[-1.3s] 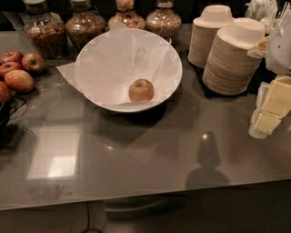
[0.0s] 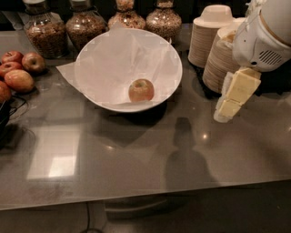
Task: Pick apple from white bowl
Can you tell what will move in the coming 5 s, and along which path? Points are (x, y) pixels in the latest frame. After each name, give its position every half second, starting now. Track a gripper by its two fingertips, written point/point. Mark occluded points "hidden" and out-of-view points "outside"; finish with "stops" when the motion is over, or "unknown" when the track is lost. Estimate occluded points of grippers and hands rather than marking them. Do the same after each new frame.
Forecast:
robot gripper with yellow fingers: (221, 119)/(219, 44) (208, 114)/(206, 40) (189, 104)/(189, 40) (170, 93)/(171, 41) (156, 88)/(157, 42) (144, 86)/(145, 44) (140, 91)/(140, 52) (138, 95)/(139, 59) (139, 100)/(140, 66) (140, 101)/(141, 71) (140, 103)/(142, 76)

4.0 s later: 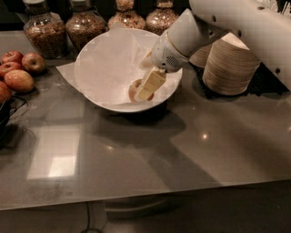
red-yellow apple: (141, 91) (141, 91) (141, 91) (140, 91) (140, 91) (140, 92) (142, 87) (144, 80) (146, 73) (150, 61) (151, 71)
robot gripper with yellow fingers: (139, 100)/(140, 66) (140, 101)/(141, 71) (140, 103)/(142, 76) (141, 104)/(142, 79) (141, 104)/(141, 81) (140, 103)/(141, 82) (141, 99)/(142, 78) (143, 92)/(144, 70) (145, 86)/(145, 62) (151, 77)/(148, 47) (155, 91)/(146, 55)

